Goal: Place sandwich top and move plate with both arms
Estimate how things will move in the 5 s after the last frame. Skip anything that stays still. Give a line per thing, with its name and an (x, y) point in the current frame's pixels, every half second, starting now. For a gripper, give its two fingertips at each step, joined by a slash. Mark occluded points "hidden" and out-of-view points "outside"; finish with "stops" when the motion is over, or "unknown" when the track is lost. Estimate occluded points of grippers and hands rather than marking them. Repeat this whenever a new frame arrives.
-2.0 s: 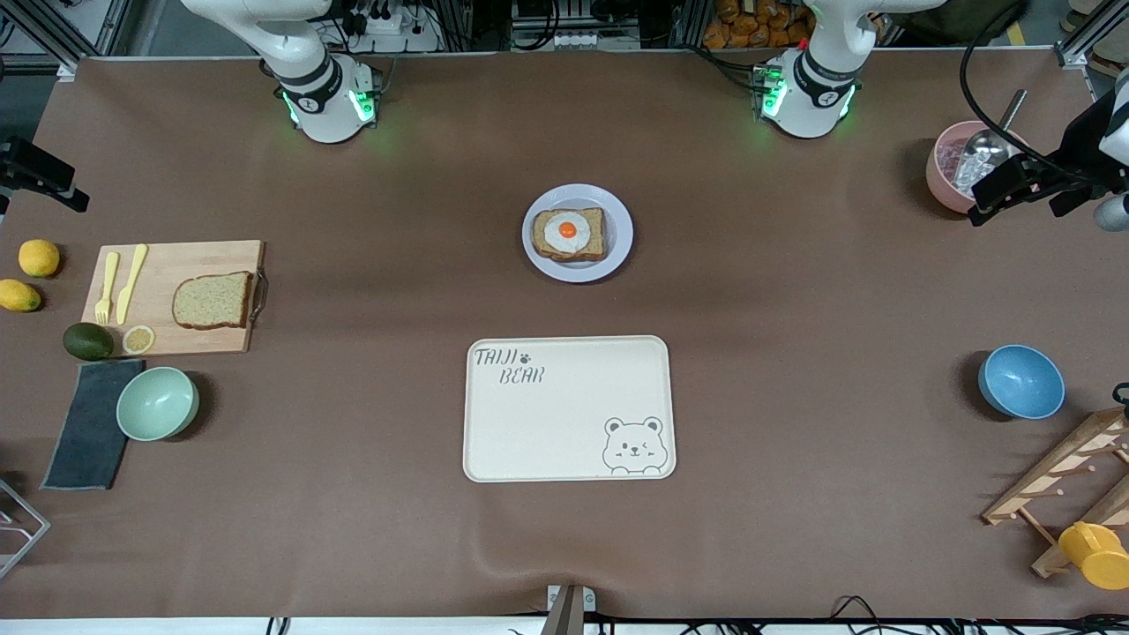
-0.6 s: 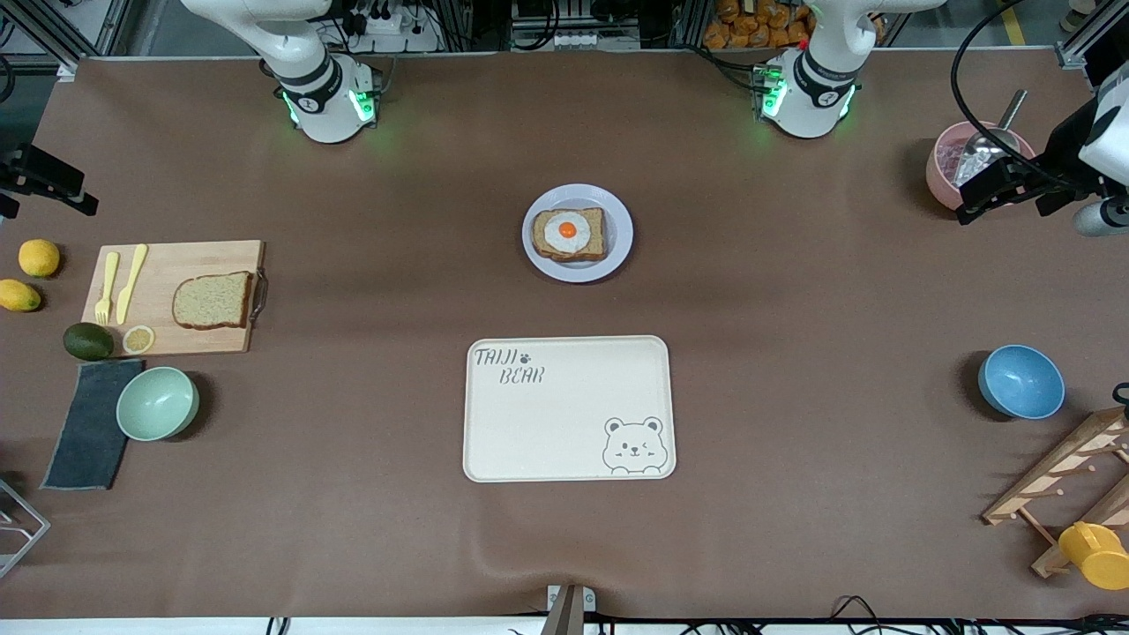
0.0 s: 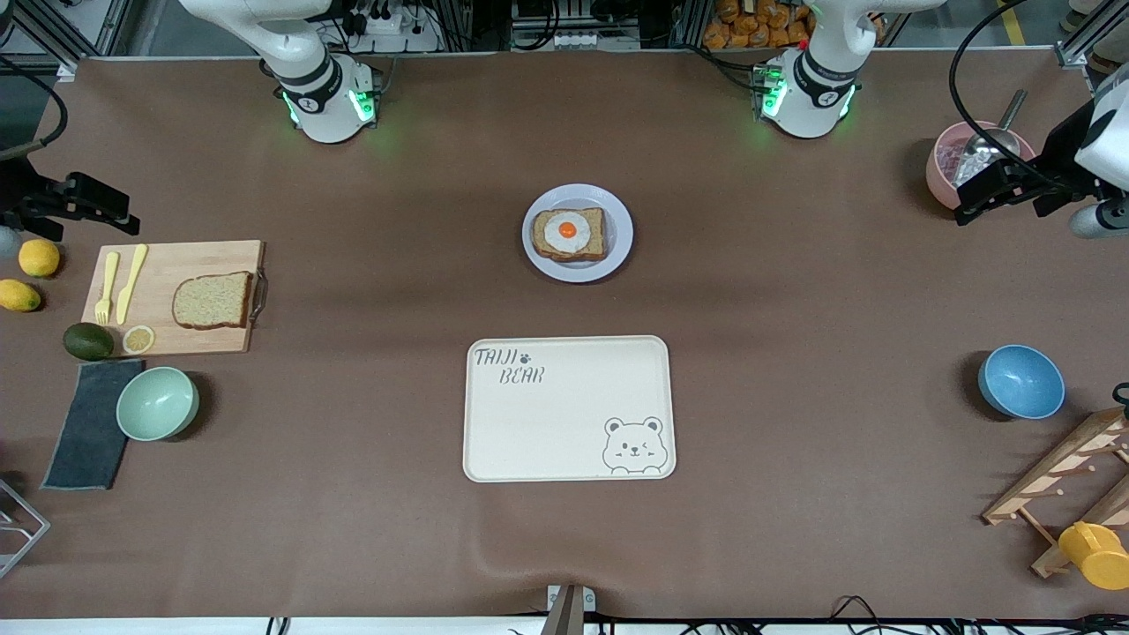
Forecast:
top bread slice: (213, 300) (213, 300) (213, 300) (213, 300) (213, 300) (213, 300) (212, 300) (209, 299) (200, 298) stops
robot's left gripper: (960, 220)/(1033, 211) (933, 229)/(1000, 222) (932, 230)/(999, 223) (929, 230)/(996, 224) stops
robot's right gripper: (64, 234)/(134, 228) (70, 258)/(135, 257) (55, 290)/(110, 289) (96, 292)/(142, 290) (137, 303)/(178, 301) (164, 303)/(202, 302) (176, 303)/(201, 302) (177, 305)/(199, 301) (178, 302)/(184, 301) (158, 301)/(164, 300) (149, 305)/(156, 303)

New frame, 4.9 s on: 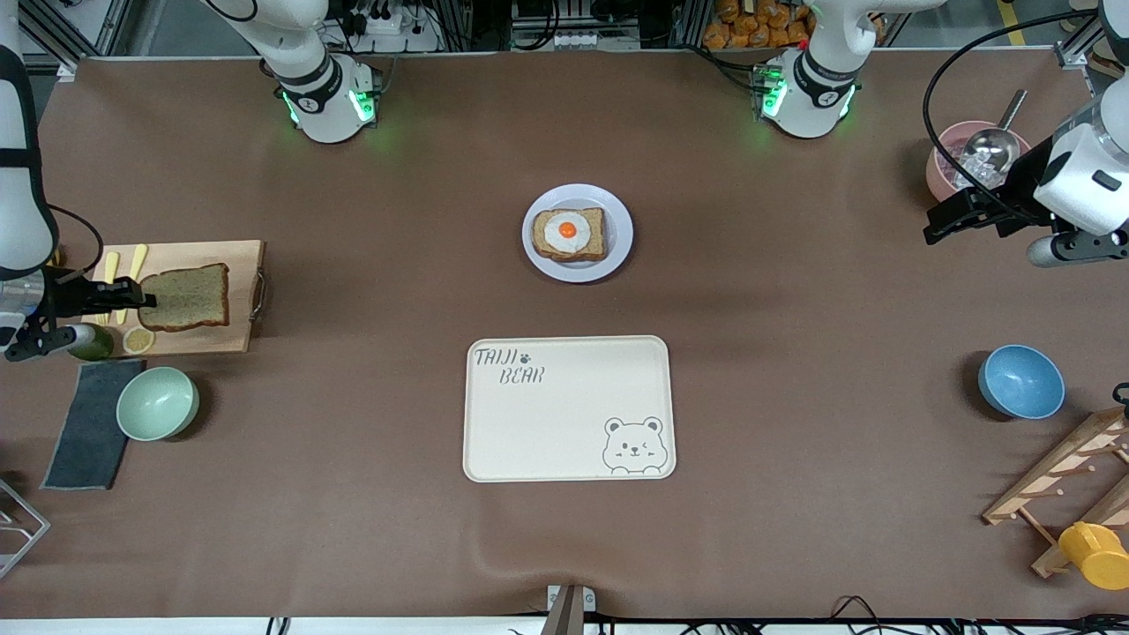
top bread slice: (185, 298) (264, 301) (409, 270) (502, 241) (555, 226) (561, 225) (566, 224) stops
robot's left gripper: (929, 239)/(995, 231) (930, 239)/(996, 231) (930, 239)/(996, 231) (930, 239)/(996, 231) (930, 239)/(996, 232) (928, 240)/(994, 233) (924, 240)/(990, 233) (923, 240)/(989, 233) (923, 240)/(988, 233) (922, 240)/(988, 233) (902, 240)/(966, 234)
robot's right gripper: (145, 302)/(152, 300) (222, 316)/(227, 312) (372, 288)/(378, 283) (484, 240)/(490, 236) (528, 230)/(535, 227) (542, 220)/(548, 218) (535, 220)/(542, 219) (535, 223)/(542, 222) (536, 222)/(543, 222) (525, 219)/(563, 216) (499, 226)/(548, 224)

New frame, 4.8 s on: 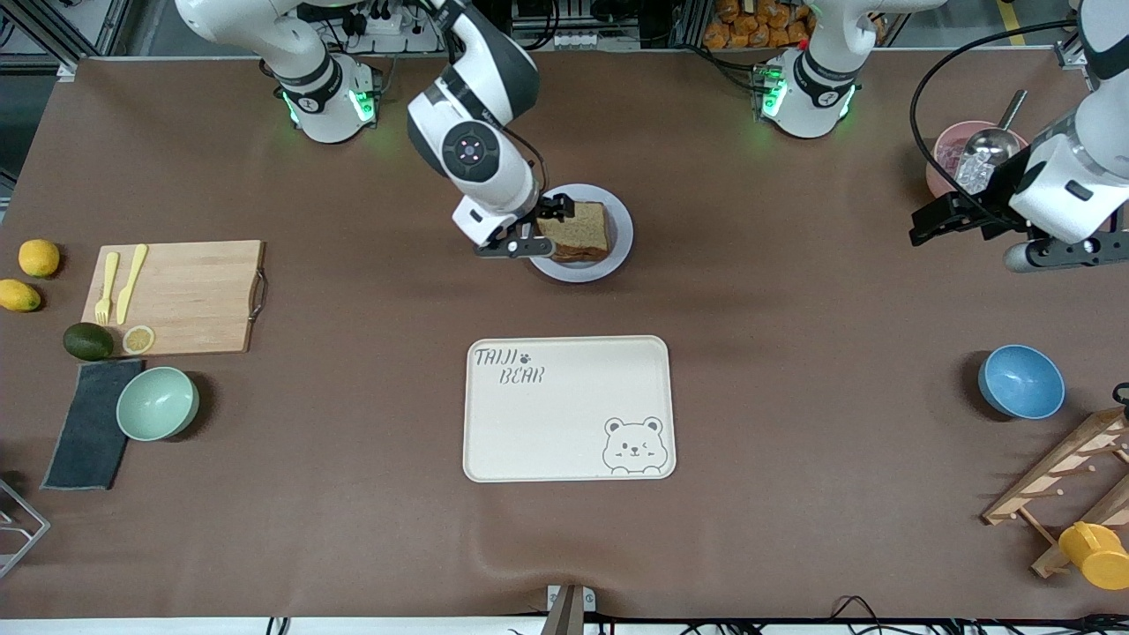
robot's left gripper: (915, 240)/(981, 234) (850, 250)/(906, 246) (779, 235)/(824, 233) (740, 227)/(776, 235) (710, 227)/(731, 245) (685, 231)/(697, 250) (664, 229)/(676, 246) (645, 232)/(656, 246) (633, 231)/(645, 245) (633, 233)/(642, 246) (623, 230)/(631, 242)
robot's right gripper: (513, 219)/(560, 217) (449, 256)/(500, 253) (333, 304)/(384, 303) (208, 303)/(262, 302) (113, 243)/(174, 243) (57, 204)/(123, 207) (42, 201)/(111, 207) stops

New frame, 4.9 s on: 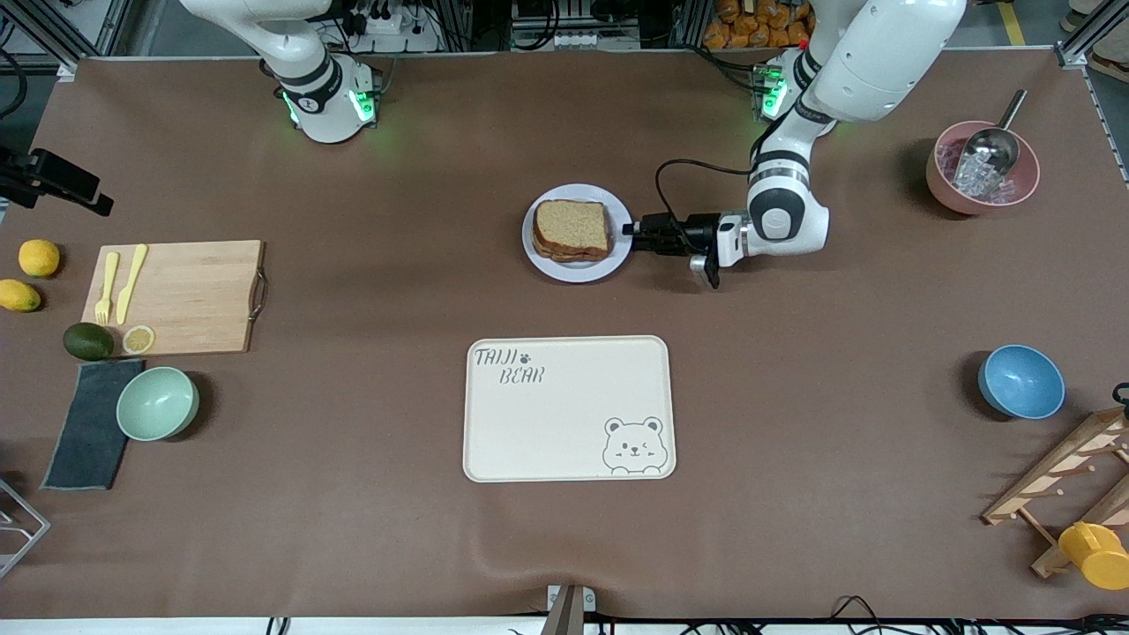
top bread slice: (571, 228) (571, 228) (570, 229) (567, 232) (562, 236) (555, 242) (541, 249) (527, 255) (527, 286) (536, 322) (541, 358)
white round plate: (577, 233) (577, 233) (576, 234) (574, 237) (570, 242) (563, 247) (549, 253) (534, 259) (532, 288) (540, 323) (546, 359)
bread slice with fried egg: (570, 235) (570, 235) (569, 236) (567, 239) (562, 243) (555, 249) (541, 255) (527, 261) (527, 290) (536, 325) (541, 361)
robot's left gripper: (624, 231)/(632, 243) (621, 232)/(627, 240) (617, 234)/(622, 240) (616, 240)/(617, 241) (613, 247)/(614, 248) (606, 248)/(607, 248) (589, 246)/(590, 247) (580, 258)/(581, 258) (578, 286)/(579, 287) (592, 317)/(592, 317) (597, 354)/(597, 354)
robot's right gripper: (38, 201)/(107, 208) (25, 206)/(94, 215) stops

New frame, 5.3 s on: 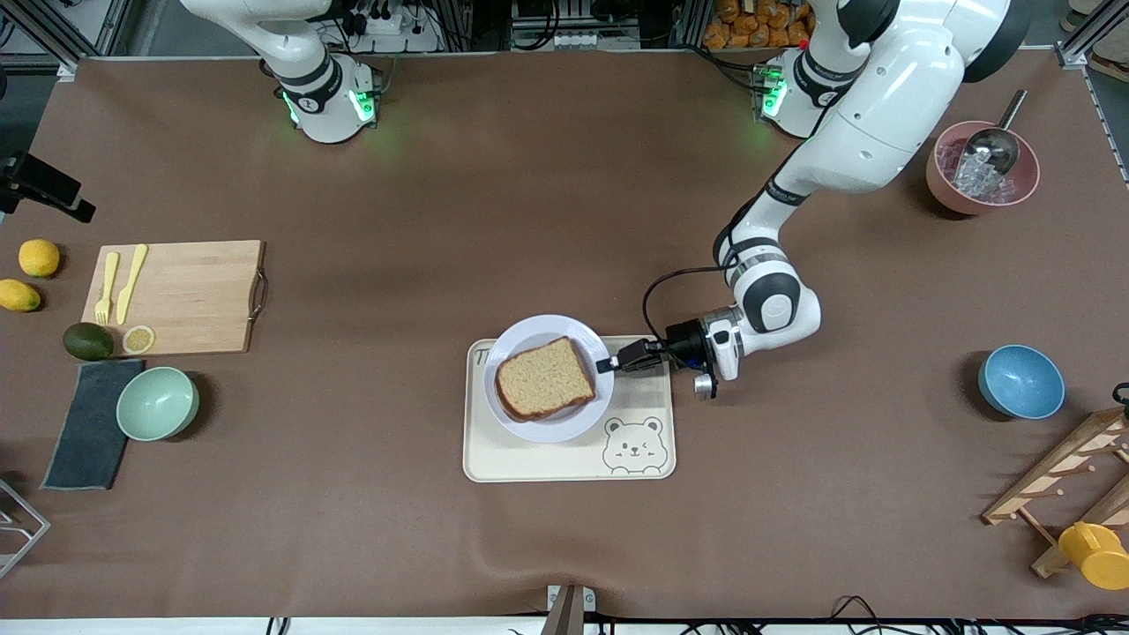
top bread slice: (543, 379) (541, 392) (539, 397) stops
white round plate: (549, 379) (547, 392) (544, 397) stops
bread slice with fried egg: (543, 381) (541, 394) (539, 399) stops
robot's left gripper: (598, 369)/(598, 369) (594, 382)/(595, 382) (591, 387)/(592, 388) (591, 389)/(591, 390) (590, 393)/(590, 393) (589, 393)/(595, 396) (594, 399)/(601, 401) (598, 402)/(608, 404) (609, 403)/(622, 404) (667, 417)/(688, 417) (763, 408)/(792, 412)

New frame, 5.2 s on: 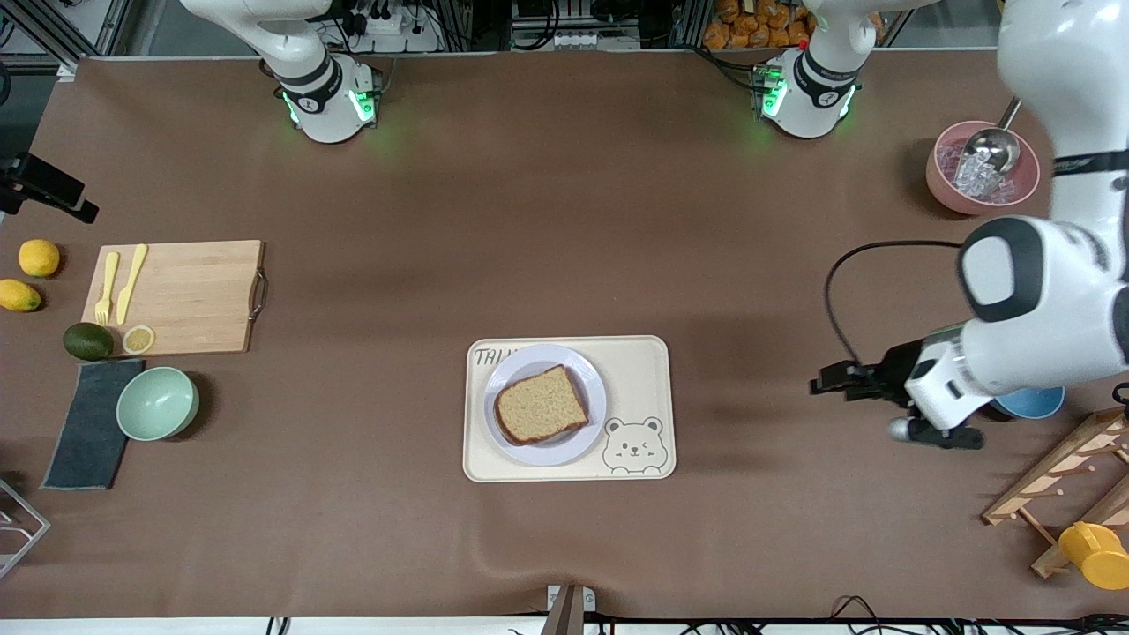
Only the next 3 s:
robot's left gripper: (815, 388)/(847, 394) (905, 330)/(953, 334) (970, 275)/(1038, 274) (990, 232)/(1065, 232) (975, 204)/(1051, 203) (981, 198)/(1056, 196) (978, 199)/(1055, 194)

